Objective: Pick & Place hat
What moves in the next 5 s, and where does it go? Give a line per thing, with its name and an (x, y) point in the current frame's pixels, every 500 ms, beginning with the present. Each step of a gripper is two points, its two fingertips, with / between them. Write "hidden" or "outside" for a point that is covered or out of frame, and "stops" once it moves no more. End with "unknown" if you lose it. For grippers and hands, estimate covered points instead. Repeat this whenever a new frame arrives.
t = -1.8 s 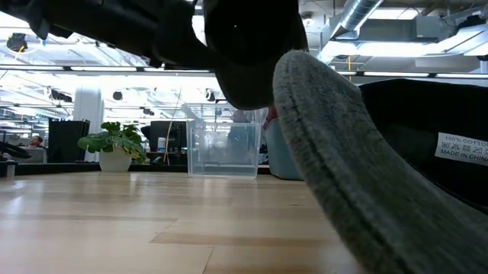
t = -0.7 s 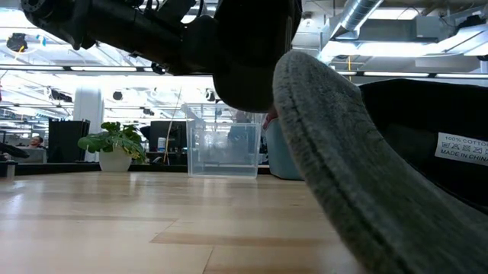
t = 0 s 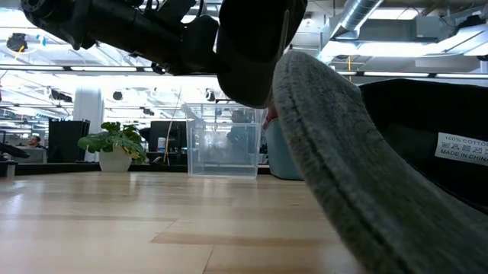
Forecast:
dark grey baseball cap: (262, 40) (267, 37) (267, 41) (265, 47) (265, 45) (265, 45) (252, 70) (236, 95) (231, 93) (226, 77) (223, 68)
robot's left gripper: (221, 70)/(229, 69) (221, 70)/(229, 69) (229, 67)/(236, 65) (238, 62)/(242, 58) (241, 53)/(242, 52) (235, 47)/(236, 47) (228, 70)/(228, 70) (208, 109)/(209, 109) (205, 97)/(205, 97) (191, 81)/(191, 80) (193, 72)/(193, 72)
robot's right gripper: outside outside outside outside outside (279, 24)/(280, 25) (254, 12)/(260, 28) (277, 27)/(283, 42) (304, 44)/(309, 50) (279, 9)/(279, 9) (232, 33)/(232, 33)

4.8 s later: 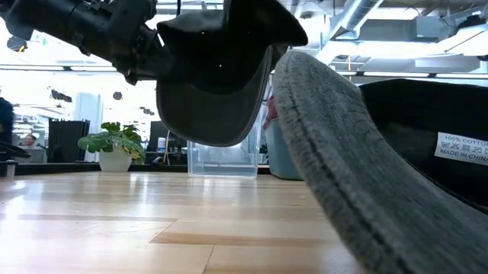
dark grey baseball cap: (223, 67) (224, 69) (225, 71) (222, 70) (223, 70) (221, 70) (218, 63) (204, 48) (192, 49) (190, 56) (187, 58)
robot's left gripper: (191, 76)/(192, 76) (192, 70)/(193, 70) (192, 70)/(192, 69) (192, 70)/(192, 69) (192, 70)/(193, 69) (192, 71)/(192, 70) (190, 70)/(190, 70) (176, 58)/(175, 57) (165, 58)/(163, 57) (160, 68)/(159, 67) (158, 72)/(157, 71)
robot's right gripper: outside (228, 57)/(228, 57) (241, 68)/(241, 68) (223, 1)/(223, 1) (245, 48)/(245, 48) outside outside outside (300, 9)/(303, 10) outside outside

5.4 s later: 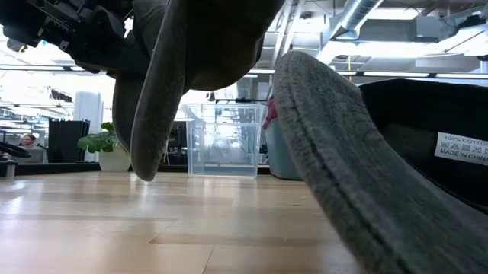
dark grey baseball cap: (187, 59) (187, 59) (192, 66) (197, 72) (204, 78) (240, 77) (282, 74) (243, 86) (191, 81) (187, 82) (185, 81)
robot's left gripper: (158, 73)/(157, 72) (158, 73)/(157, 72) (158, 73)/(157, 72) (164, 74)/(162, 73) (171, 77)/(155, 67) (179, 88)/(172, 84) (170, 65)/(166, 60) (177, 42)/(171, 32) (183, 55)/(178, 46) (187, 54)/(184, 46) (187, 55)/(183, 47)
robot's right gripper: outside outside/(243, 9) (241, 11)/(251, 27) (246, 17)/(247, 19) (246, 19)/(247, 20) (263, 24)/(264, 25) (290, 1)/(291, 2) (245, 36)/(246, 37) (213, 26)/(214, 27) (205, 19)/(207, 20) (198, 25)/(200, 26)

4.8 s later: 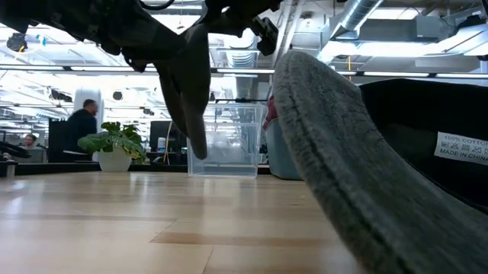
dark grey baseball cap: (185, 82) (186, 79) (187, 76) (186, 70) (187, 106) (166, 105) (146, 111) (139, 101) (52, 55) (30, 47) (33, 48)
robot's left gripper: (187, 54)/(184, 46) (187, 63)/(185, 57) (185, 63)/(185, 63) (183, 60)/(183, 60) (182, 60)/(182, 60) (120, 11)/(119, 11) (84, 47)/(83, 47) (80, 35)/(80, 34) outside outside outside
robot's right gripper: (199, 27)/(200, 28) (197, 22)/(199, 23) (195, 16)/(197, 17) (183, 7)/(188, 11) outside outside (257, 14)/(261, 21) (255, 26)/(257, 29) (244, 14)/(244, 14) outside (194, 34)/(190, 34)

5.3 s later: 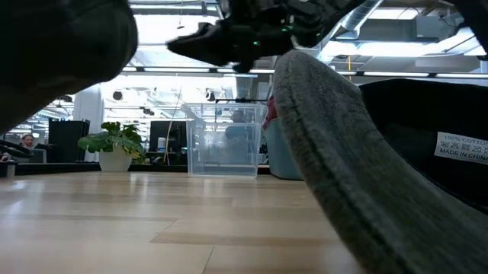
dark grey baseball cap: (42, 49) (15, 40) (20, 41) (21, 38) (23, 43) (24, 49) (22, 45) (22, 43) (27, 42) stops
robot's right gripper: (171, 47)/(168, 44) (136, 37)/(129, 34) (136, 46)/(127, 43) (112, 26)/(101, 21) (120, 43)/(113, 39) outside (109, 24)/(103, 19) outside outside (131, 8)/(121, 7) (117, 23)/(106, 24)

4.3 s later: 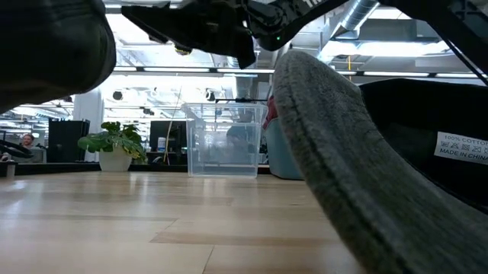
dark grey baseball cap: (32, 43) (31, 42) (30, 42) (28, 42) (34, 47) (27, 47) (30, 57) (39, 67) (74, 68) (134, 56) (165, 65)
robot's right gripper: (133, 6)/(124, 6) (109, 36)/(101, 37) (121, 14)/(108, 14) (107, 1)/(92, 2) outside outside outside (88, 25)/(87, 26) (119, 25)/(118, 27) outside outside

